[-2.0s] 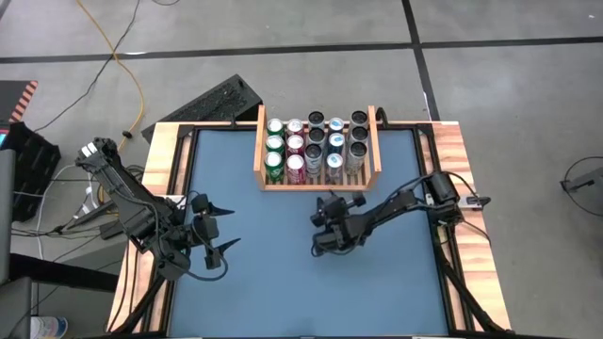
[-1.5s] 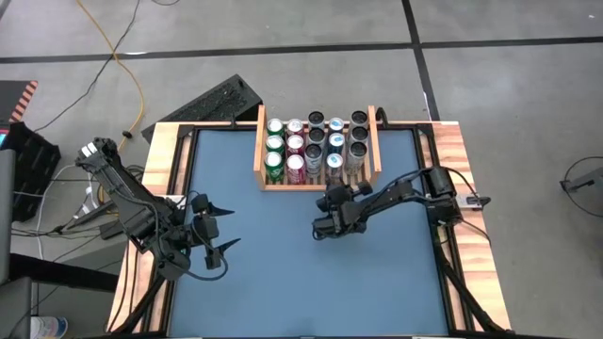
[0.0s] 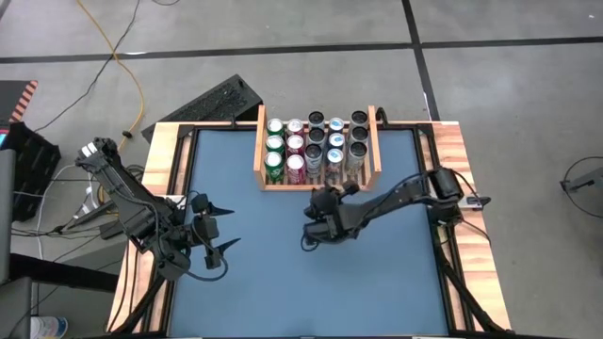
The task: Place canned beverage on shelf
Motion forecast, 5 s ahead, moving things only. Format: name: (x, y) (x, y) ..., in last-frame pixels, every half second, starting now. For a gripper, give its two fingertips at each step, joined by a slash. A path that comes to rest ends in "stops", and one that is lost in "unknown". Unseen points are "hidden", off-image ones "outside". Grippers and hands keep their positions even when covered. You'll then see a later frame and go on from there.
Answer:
robot's right gripper: (325, 177)/(325, 177) (316, 153)/(326, 147) (313, 154)/(328, 145) (336, 165)/(349, 152) (325, 176)/(332, 159) (319, 186)/(322, 169) (325, 183)/(328, 167) (332, 181)/(335, 165) (330, 189)/(332, 172) (333, 183)/(337, 167) (326, 191)/(327, 174)

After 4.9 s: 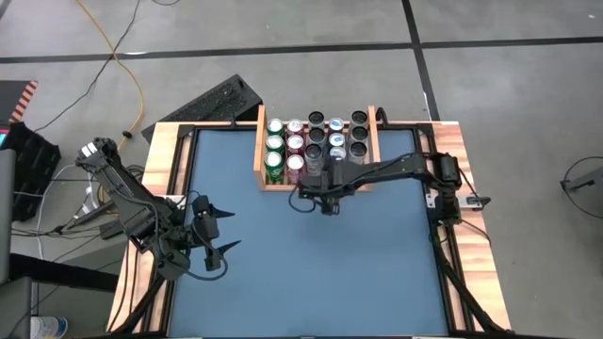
robot's left gripper: (237, 216)/(242, 241) (237, 216)/(242, 241) (237, 216)/(242, 241) (237, 216)/(242, 241) (237, 216)/(242, 241) (238, 216)/(243, 242) (238, 217)/(243, 242) (238, 217)/(243, 242) (238, 217)/(243, 242) (240, 217)/(245, 243) (253, 254)/(245, 285)
robot's right gripper: (329, 190)/(330, 174) (335, 191)/(337, 175) (327, 192)/(328, 176) (332, 184)/(335, 169) (337, 188)/(341, 172) (330, 181)/(333, 166) (338, 188)/(342, 172) (340, 177)/(344, 162) (337, 183)/(341, 168) (327, 193)/(336, 175) (351, 197)/(362, 178)

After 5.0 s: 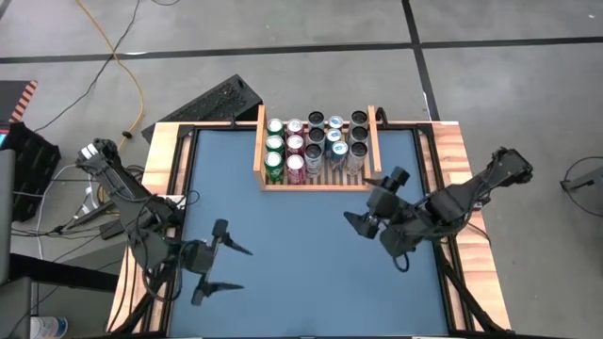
robot's left gripper: (253, 254)/(245, 285) (240, 231)/(226, 261) (209, 179)/(203, 208) (198, 205)/(182, 232) (206, 214)/(190, 238) (223, 229)/(209, 251) (230, 230)/(219, 252) (232, 221)/(224, 244) stops
robot's right gripper: (351, 197)/(362, 178) (363, 203)/(374, 186) (388, 198)/(391, 177) (401, 198)/(398, 178) (393, 198)/(393, 181) (380, 204)/(382, 188) stops

